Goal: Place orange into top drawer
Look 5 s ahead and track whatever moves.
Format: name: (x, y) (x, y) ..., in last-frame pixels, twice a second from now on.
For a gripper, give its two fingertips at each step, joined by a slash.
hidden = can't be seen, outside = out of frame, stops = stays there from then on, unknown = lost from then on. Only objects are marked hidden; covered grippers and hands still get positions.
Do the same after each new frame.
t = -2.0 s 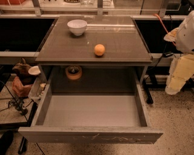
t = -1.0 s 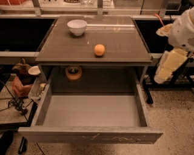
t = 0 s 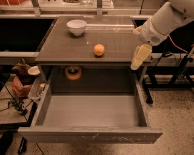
robot gripper with yellow fingers: (133, 68)/(133, 31) (121, 64)/(121, 31) (117, 62)/(117, 31) (112, 59)/(110, 29) (105, 55)/(102, 26) (102, 54)/(97, 26) (98, 54)/(92, 26) (100, 54)/(96, 27) (100, 55)/(97, 30) (100, 56)/(95, 33) (99, 56)/(95, 36)

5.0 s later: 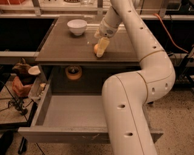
orange: (99, 49) (99, 47) (99, 44) (99, 39) (103, 34) (108, 31) (109, 36) (106, 51) (103, 61) (100, 69) (97, 77)
robot gripper with yellow fingers: (99, 56)/(95, 36) (98, 53)/(95, 37) (97, 50)/(95, 38) (97, 45)/(96, 35) (101, 41)/(99, 29) (105, 39)/(104, 26) (105, 44)/(105, 29) (103, 59)/(102, 45) (100, 69)/(100, 55) (97, 77)/(97, 64) (94, 85)/(94, 72)

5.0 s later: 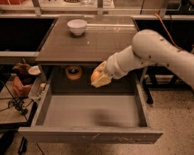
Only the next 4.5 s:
orange: (97, 77) (90, 89) (88, 95) (87, 103) (85, 107) stops
robot gripper with yellow fingers: (94, 85)/(94, 72) (87, 96)/(87, 84) (85, 102)/(85, 90) (83, 110)/(84, 98) (82, 114)/(82, 102) (80, 115)/(81, 103) (80, 115)/(81, 103) (81, 116)/(82, 101) (81, 119)/(85, 97) (82, 122)/(88, 92)

